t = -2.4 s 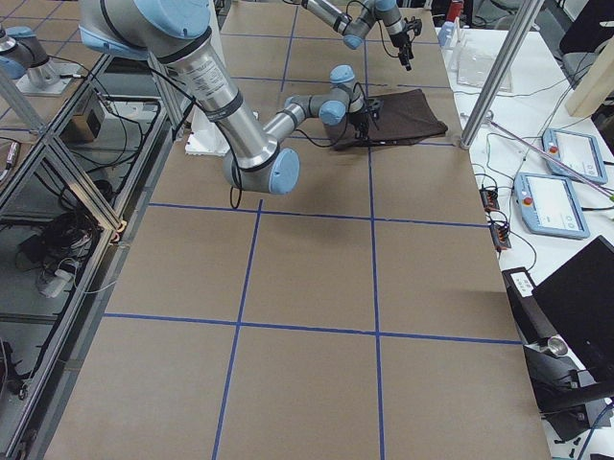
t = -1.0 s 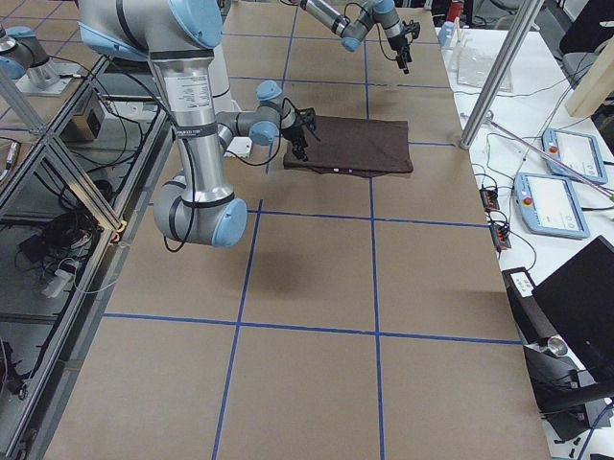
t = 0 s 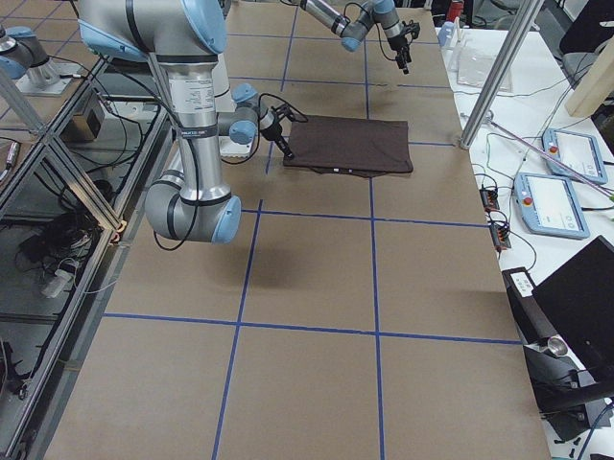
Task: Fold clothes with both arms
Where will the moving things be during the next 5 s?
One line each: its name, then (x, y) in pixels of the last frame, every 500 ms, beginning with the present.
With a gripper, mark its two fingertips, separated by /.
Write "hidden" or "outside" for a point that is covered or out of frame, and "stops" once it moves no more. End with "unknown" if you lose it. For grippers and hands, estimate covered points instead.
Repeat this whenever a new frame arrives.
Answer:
robot's right gripper: (289, 153)/(293, 158) (289, 155)/(292, 159) (291, 156)/(292, 156) (290, 166)/(290, 166) (286, 174)/(286, 176) (288, 160)/(288, 171) (309, 147)/(311, 163) (318, 153)/(321, 166) (317, 162)/(321, 175) (321, 176)/(326, 187) (330, 193)/(337, 205)

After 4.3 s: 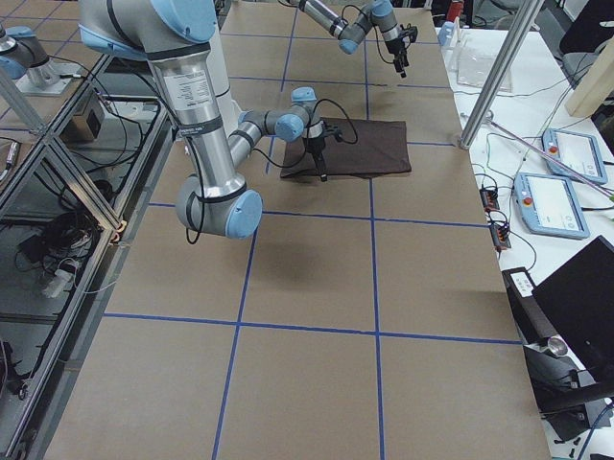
robot's right gripper: (319, 168)/(324, 180) (326, 187)/(331, 199) (339, 191)/(346, 204) (357, 162)/(364, 175) (354, 164)/(362, 176) (347, 169)/(354, 181) (354, 177)/(364, 188) (375, 198)/(387, 209) (390, 181)/(401, 194) (382, 164)/(392, 177) (375, 167)/(384, 179)

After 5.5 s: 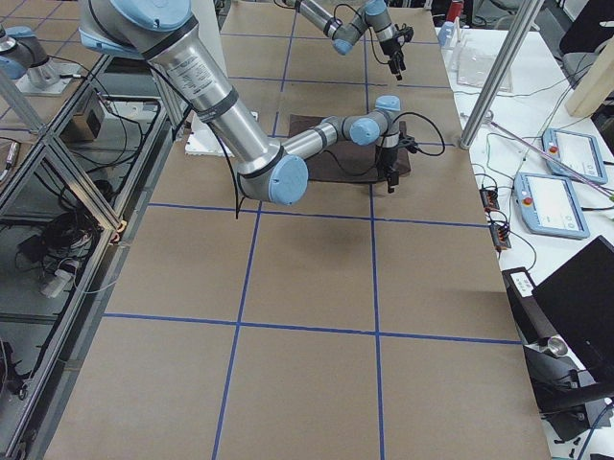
robot's left gripper: (404, 71)/(400, 81) (404, 71)/(400, 81) (393, 74)/(391, 81) (345, 81)/(343, 85) (310, 98)/(311, 102) (299, 113)/(300, 118) (297, 115)/(298, 120) (296, 116)/(297, 120) (295, 115)/(296, 120) (294, 117)/(294, 121) (291, 119)/(291, 122)
robot's right gripper: (379, 180)/(389, 192) (398, 195)/(409, 207) (397, 172)/(404, 188) (358, 145)/(356, 165) (323, 127)/(316, 147) stops

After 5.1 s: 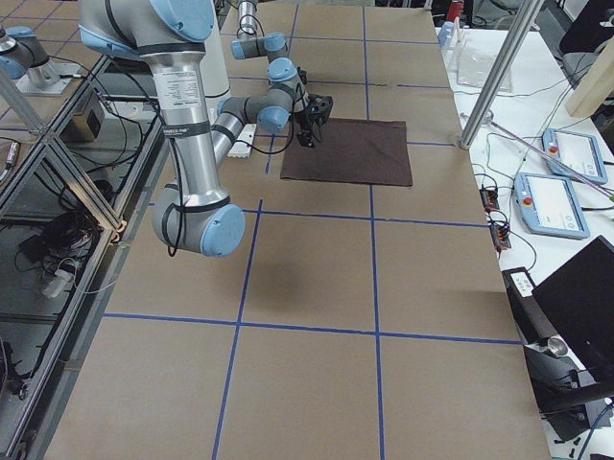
robot's right gripper: (320, 127)/(313, 147) (319, 127)/(311, 147) (310, 132)/(297, 147) (297, 143)/(284, 154) (298, 149)/(286, 159) (300, 156)/(288, 165) (298, 158)/(287, 167) (297, 160)/(286, 169) (295, 163)/(288, 168) (294, 164)/(289, 167) (295, 160)/(294, 160)

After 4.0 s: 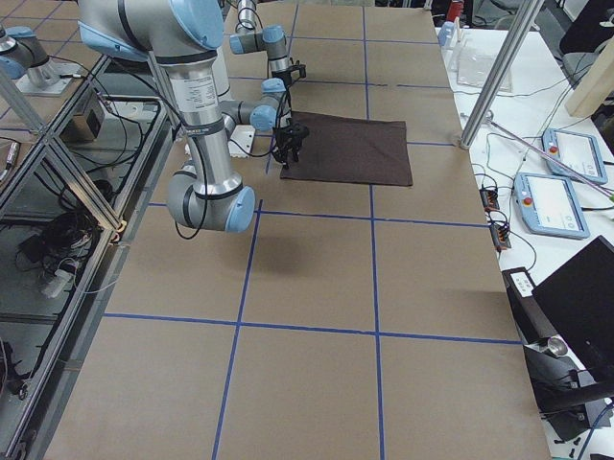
dark brown cloth: (347, 149) (346, 149) (345, 148) (344, 147) (340, 143) (336, 140) (331, 136) (334, 137) stops
robot's left gripper: (291, 117)/(291, 117) (291, 117)/(291, 117) (291, 117)/(291, 117) (288, 109)/(289, 109) (278, 77)/(277, 77) (299, 75)/(299, 76) (342, 80)/(342, 80) (363, 98)/(363, 98) (369, 109)/(369, 110) (369, 106)/(370, 111) (372, 93)/(370, 103)
robot's right gripper: (295, 163)/(289, 168) (294, 163)/(289, 167) (295, 160)/(294, 160) (296, 150)/(295, 150) (283, 124)/(282, 124) (296, 121)/(296, 121) (320, 128)/(320, 128) (339, 136)/(339, 136) (353, 146)/(353, 146) (360, 144)/(356, 150) (348, 124)/(340, 140)

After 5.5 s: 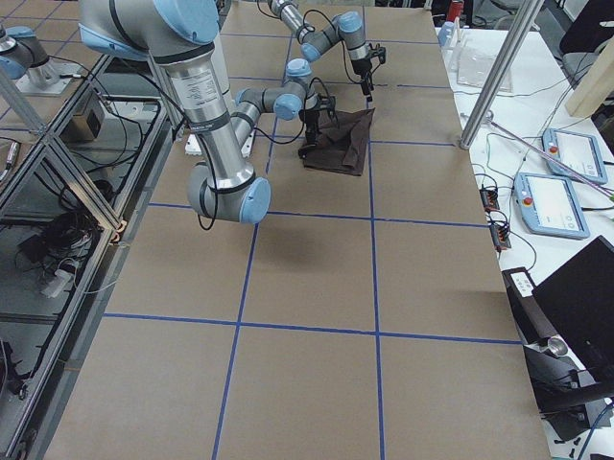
dark brown cloth: (338, 141) (338, 141) (338, 141) (341, 143) (346, 146) (351, 150) (351, 150) (352, 148) (354, 146) (356, 143) (362, 137)
robot's left gripper: (372, 92)/(370, 102) (370, 90)/(369, 101) (369, 90)/(368, 100) (369, 89)/(368, 99) (369, 89)/(368, 99) (369, 89)/(367, 98) (366, 91)/(366, 100) (359, 104)/(362, 112) (358, 116)/(360, 119) (374, 111)/(374, 111) (388, 102)/(389, 104)
robot's right gripper: (317, 132)/(314, 148) (316, 137)/(316, 152) (315, 144)/(315, 150) (320, 147)/(320, 148) (340, 154)/(340, 155) (350, 167)/(350, 169) (363, 155)/(362, 167) (373, 148)/(371, 165) (373, 147)/(372, 165) (373, 148)/(372, 165) (373, 142)/(372, 159)

